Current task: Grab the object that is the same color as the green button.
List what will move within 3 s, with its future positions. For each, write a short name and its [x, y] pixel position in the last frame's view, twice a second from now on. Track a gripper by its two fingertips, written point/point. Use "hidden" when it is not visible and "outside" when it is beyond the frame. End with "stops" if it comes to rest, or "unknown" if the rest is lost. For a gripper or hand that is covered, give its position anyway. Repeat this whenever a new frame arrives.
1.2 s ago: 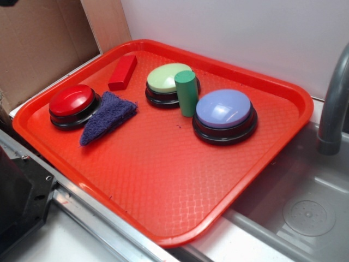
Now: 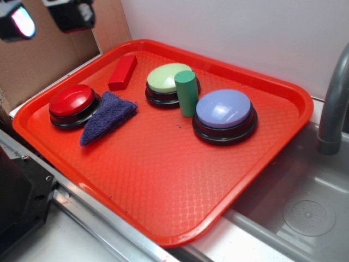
green cylinder: [187, 93] [187, 93] [187, 93] [187, 93] [187, 93] [185, 93] [160, 65]
robot's right gripper: [38, 37]/[86, 27] [95, 61]/[140, 40] [145, 81]/[183, 57] [169, 89]/[206, 66] [176, 102]/[212, 83] [178, 102]/[205, 88] [153, 70]/[186, 65]

